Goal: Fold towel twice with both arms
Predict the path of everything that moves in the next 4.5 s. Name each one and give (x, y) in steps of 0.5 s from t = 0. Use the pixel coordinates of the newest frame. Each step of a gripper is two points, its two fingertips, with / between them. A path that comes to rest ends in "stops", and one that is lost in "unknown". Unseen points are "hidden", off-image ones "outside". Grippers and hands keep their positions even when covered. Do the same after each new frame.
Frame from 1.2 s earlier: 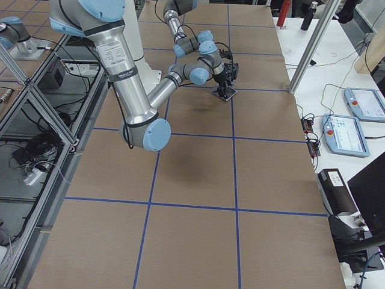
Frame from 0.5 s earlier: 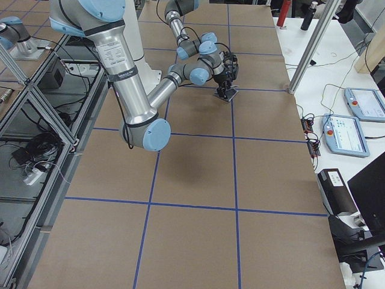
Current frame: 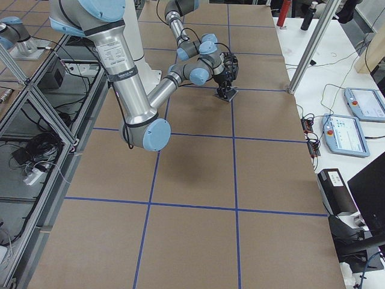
robot's left gripper: (229, 89)/(231, 91) (228, 80)/(233, 87) (227, 58)/(227, 66) (231, 27)/(228, 34) (229, 2)/(225, 8) outside/(216, 2) outside outside stops
robot's right gripper: (229, 86)/(226, 98) (231, 88)/(229, 100) (233, 103)/(233, 116) (228, 136)/(231, 151) (213, 171)/(217, 190) (209, 178)/(212, 197) (210, 177)/(213, 196) (215, 173)/(217, 192) (214, 174)/(216, 193) (212, 176)/(214, 196)

